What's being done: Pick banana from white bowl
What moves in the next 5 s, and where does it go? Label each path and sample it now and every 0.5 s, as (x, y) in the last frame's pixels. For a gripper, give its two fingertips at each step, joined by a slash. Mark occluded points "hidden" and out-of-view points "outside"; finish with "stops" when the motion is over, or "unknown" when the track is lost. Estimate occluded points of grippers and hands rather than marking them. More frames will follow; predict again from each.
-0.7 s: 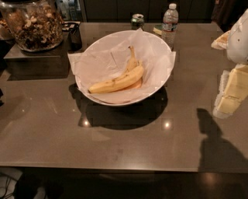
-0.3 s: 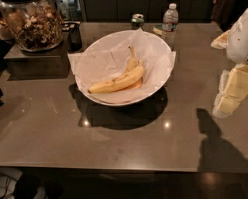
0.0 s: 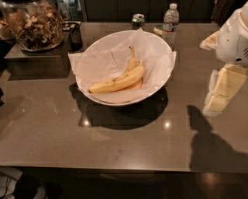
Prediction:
robot gripper: (201, 47)/(209, 114) (179, 48)/(189, 110) (164, 48)/(176, 106) (153, 48)/(166, 104) (142, 47)/(157, 101) (142, 47)/(156, 101) (132, 45)/(147, 97) (122, 48)/(136, 90) (121, 59)/(128, 82) (116, 58)/(126, 84) (110, 61)/(121, 88)

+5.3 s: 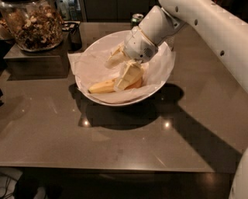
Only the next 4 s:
yellow banana: (119, 83) (118, 83) (117, 82) (118, 82) (119, 81) (122, 78) (127, 74) (133, 71) (139, 66)
robot gripper: (107, 65)/(117, 89) (106, 72)/(115, 93) (106, 77)/(112, 95) (107, 77)/(112, 93) (108, 75)/(112, 90) (112, 71)/(116, 86) (117, 66)/(122, 81) (124, 61)/(128, 78) (133, 56)/(134, 77)

